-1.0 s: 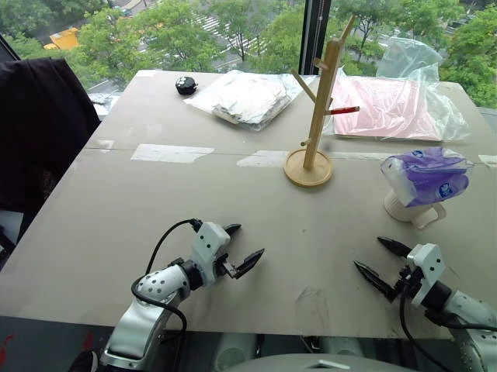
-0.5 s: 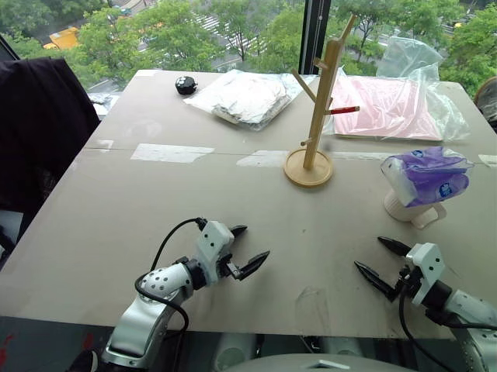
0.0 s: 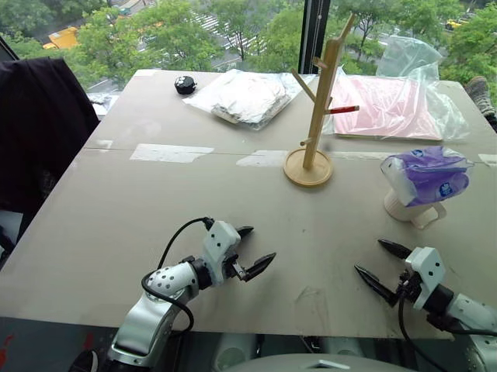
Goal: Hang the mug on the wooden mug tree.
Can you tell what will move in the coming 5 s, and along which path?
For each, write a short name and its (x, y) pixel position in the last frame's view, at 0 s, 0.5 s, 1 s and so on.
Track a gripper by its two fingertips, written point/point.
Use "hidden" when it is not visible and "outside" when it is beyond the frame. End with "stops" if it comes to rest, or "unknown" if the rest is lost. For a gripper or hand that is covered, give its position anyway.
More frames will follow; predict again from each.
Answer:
purple tissue pack: (426, 176) (426, 176) (425, 175) (457, 163) (489, 151) hidden (481, 225) stops
pale pink mug: (415, 196) (415, 196) (415, 196) (415, 196) (415, 196) (415, 196) (415, 196) (415, 196) (409, 199) (389, 182) (364, 137)
left gripper: (254, 228)/(276, 253) (283, 198)/(301, 232) (298, 195)/(312, 237) (319, 187)/(333, 229) (340, 179)/(354, 221) (359, 185)/(372, 226) (352, 189)/(365, 230) (349, 189)/(362, 231) (346, 188)/(360, 228) (319, 175)/(341, 210) (272, 154)/(307, 179)
right gripper: (355, 265)/(377, 239) (374, 205)/(415, 171) (388, 197)/(418, 167) outside outside outside (431, 244)/(473, 228) (406, 219)/(447, 222) (420, 216)/(433, 217) (408, 180)/(414, 177) (379, 113)/(382, 108)

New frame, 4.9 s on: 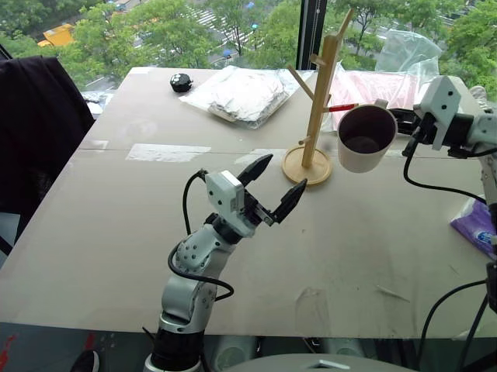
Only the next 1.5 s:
pale pink mug: (367, 137) (352, 134) (337, 132) (334, 139)
left gripper: (273, 154)/(307, 179) (269, 154)/(306, 178) (263, 162)/(298, 186) (243, 188)/(274, 210)
right gripper: (383, 114)/(386, 109) (364, 110)/(366, 103) (345, 126)/(356, 90) (363, 174)/(380, 147)

